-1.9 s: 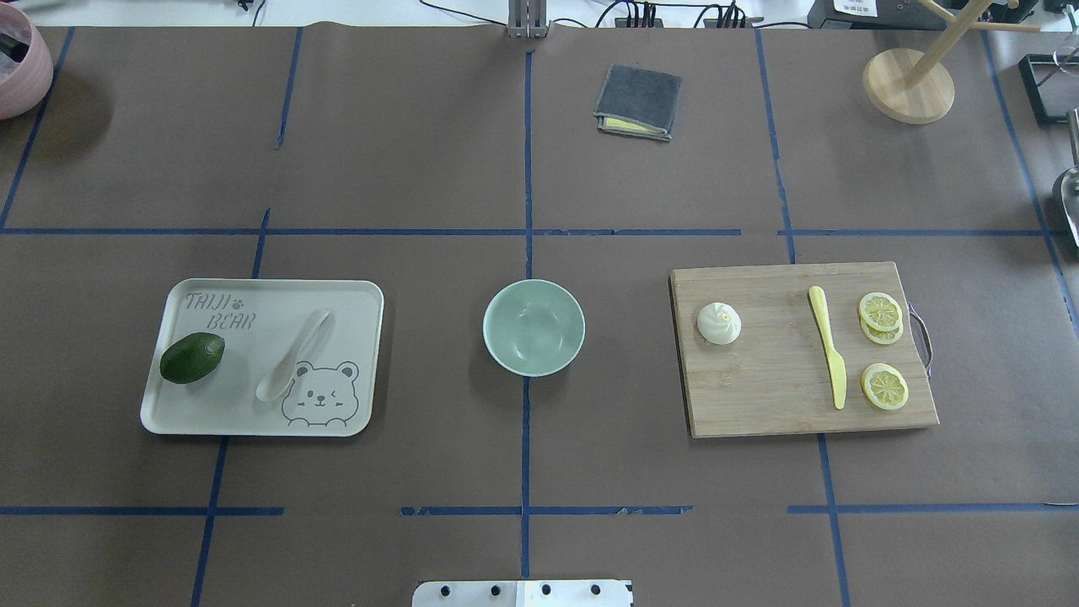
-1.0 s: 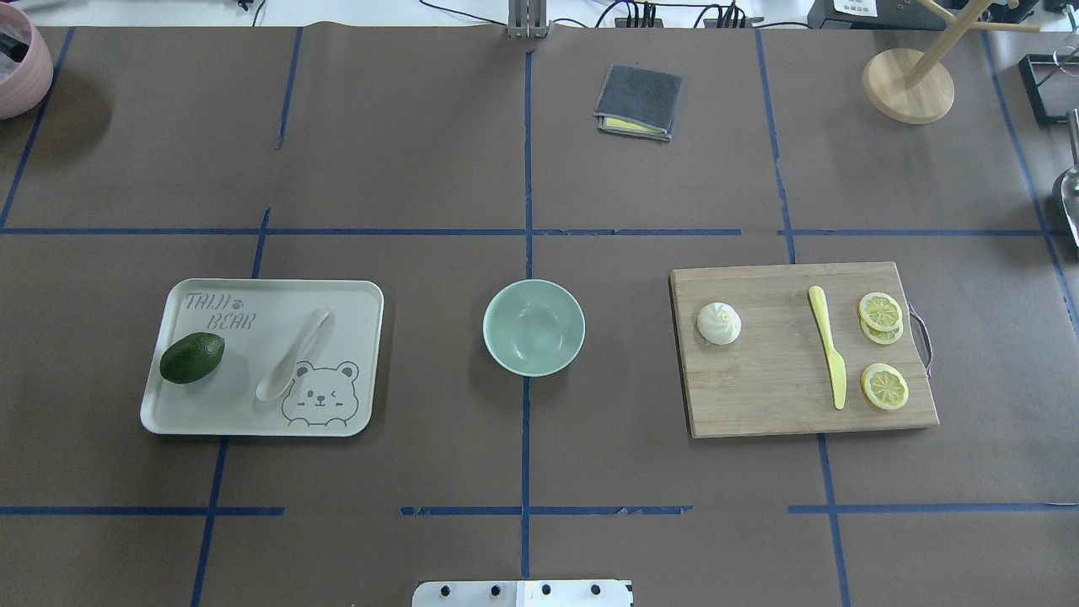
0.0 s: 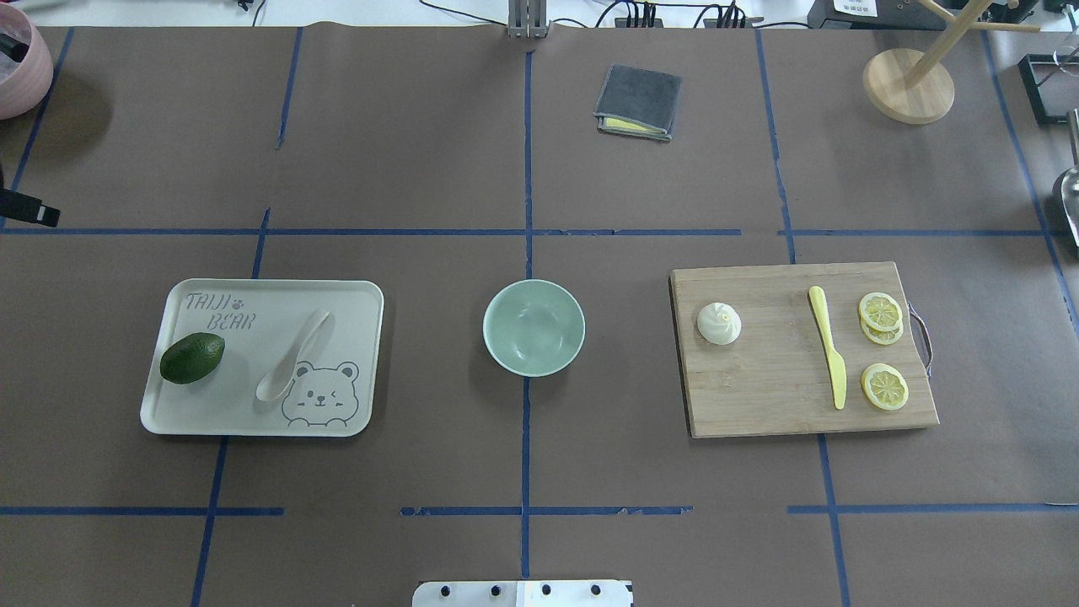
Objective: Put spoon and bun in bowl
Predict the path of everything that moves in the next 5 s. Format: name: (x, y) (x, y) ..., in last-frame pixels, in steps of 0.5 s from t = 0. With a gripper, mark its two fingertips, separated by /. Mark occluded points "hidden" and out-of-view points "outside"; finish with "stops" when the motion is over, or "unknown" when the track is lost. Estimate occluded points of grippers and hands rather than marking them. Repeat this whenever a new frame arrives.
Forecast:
white soup spoon: (292, 357) (292, 357) (292, 357) (292, 357) (292, 357) (292, 361) (299, 365) (301, 359) (311, 340) (329, 314) (338, 303)
robot's left gripper: outside/(57, 218) (144, 230)/(207, 240) (212, 278)/(276, 284) (263, 331)/(326, 335) (272, 339)/(332, 343) (279, 344)/(329, 347) (300, 346)/(313, 347) (305, 340)/(309, 340) (310, 299)/(315, 299) (338, 271)/(343, 271) (341, 269)/(346, 269)
robot's right gripper: outside outside outside outside (1054, 221)/outside (1015, 229)/(1077, 236) (994, 229)/(1057, 237) (962, 227)/(1026, 236) (857, 242)/(919, 252) (746, 289)/(808, 296) (696, 322)/(758, 325)

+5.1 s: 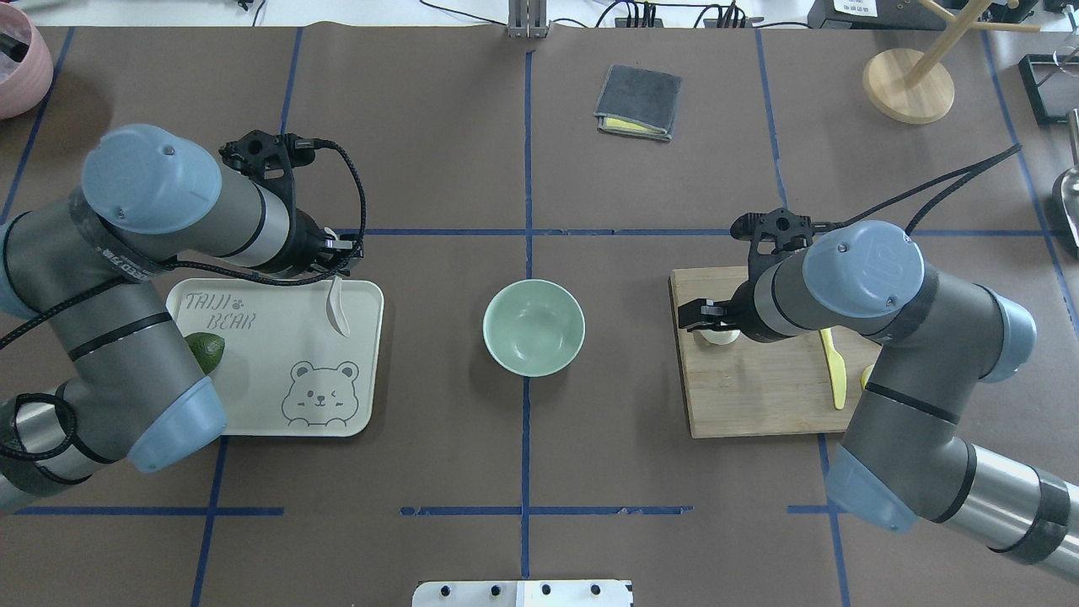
white soup spoon: (339, 303) (341, 303) (342, 303) (416, 296) (480, 293) (511, 311) (522, 322) stops
white steamed bun: (720, 322) (720, 322) (720, 322) (720, 315) (722, 302) (719, 297) (708, 293) (651, 298) (576, 308) (555, 316) (555, 324)
robot's left gripper: (341, 269)/(346, 269) (340, 270)/(345, 269) (346, 269)/(350, 269) (405, 265)/(409, 264) (470, 266)/(474, 264) (504, 286)/(508, 284) (497, 295)/(528, 281) (422, 269)/(485, 251) (293, 199)/(362, 197) (173, 145)/(245, 155) (77, 111)/(152, 130)
robot's right gripper: (692, 324)/(755, 326) (691, 321)/(752, 323) (702, 320)/(737, 321) (714, 310)/(724, 310) (714, 294)/(723, 295) (713, 289)/(720, 290) (708, 287)/(715, 287) (665, 274)/(672, 275) (575, 291)/(582, 292) (519, 307)/(549, 314) (495, 300)/(559, 317)

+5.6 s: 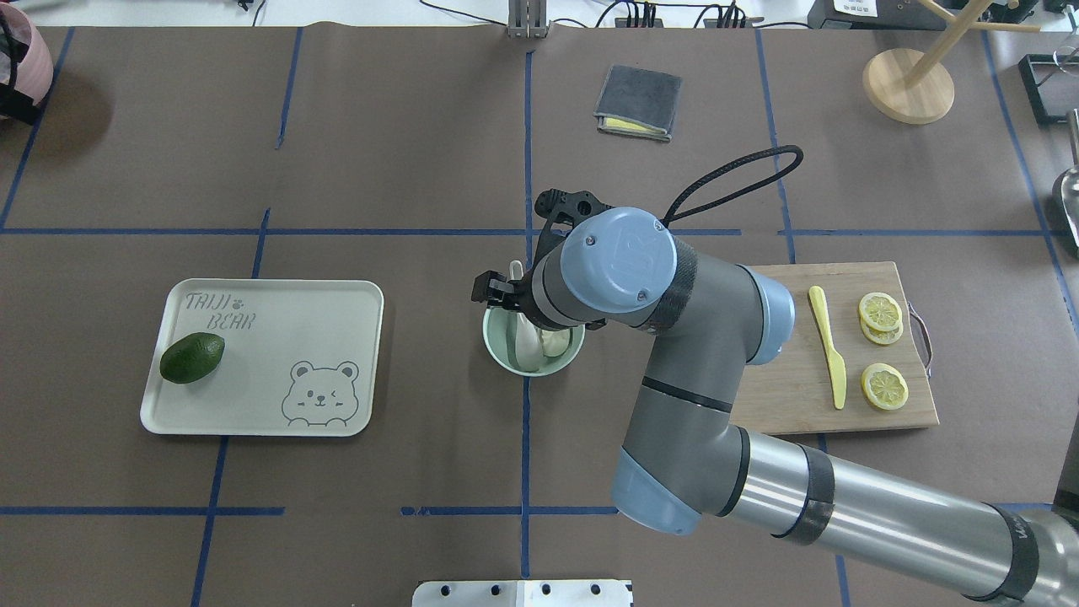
robot's left gripper: outside/(27, 117) outside outside outside stops
robot's right gripper: (495, 300)/(560, 316) (548, 271)/(616, 284) (715, 205)/(785, 207) (919, 181)/(988, 175) outside outside outside outside outside stops

